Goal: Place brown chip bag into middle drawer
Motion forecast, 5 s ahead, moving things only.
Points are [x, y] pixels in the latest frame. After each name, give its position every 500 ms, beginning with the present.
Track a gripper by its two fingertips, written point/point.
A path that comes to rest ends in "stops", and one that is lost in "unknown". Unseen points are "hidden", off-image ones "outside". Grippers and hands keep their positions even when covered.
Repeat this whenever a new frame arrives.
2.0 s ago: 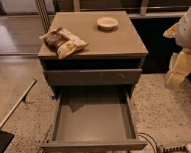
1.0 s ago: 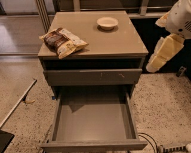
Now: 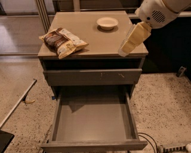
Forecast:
brown chip bag: [63, 42] [63, 42] [63, 42] [63, 42] [63, 42] [63, 42] [63, 42] [62, 42] [59, 40] stops
robot gripper: [122, 54]/[136, 13] [112, 51]/[128, 13] [93, 47]/[111, 14] [70, 54]/[90, 22] [62, 56]/[82, 26] [62, 56]/[81, 28] [62, 57]/[79, 30] [59, 57]/[72, 35] [56, 55]/[64, 42] [57, 53]/[62, 45] [62, 51]/[65, 45]

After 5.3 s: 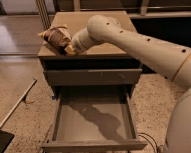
brown chip bag: [59, 40] [63, 46] [69, 55] [75, 64] [81, 76] [88, 91] [91, 100] [92, 104] [90, 105] [88, 103] [86, 104]
robot gripper: [65, 50]/[67, 45] [72, 53]/[74, 48] [79, 60]/[81, 54] [85, 69]/[88, 62] [92, 80]/[95, 72] [98, 93]/[101, 85] [99, 100]/[101, 93] [98, 104]/[99, 99] [95, 104]/[96, 99] [92, 102]/[93, 98] [90, 103]/[91, 99]

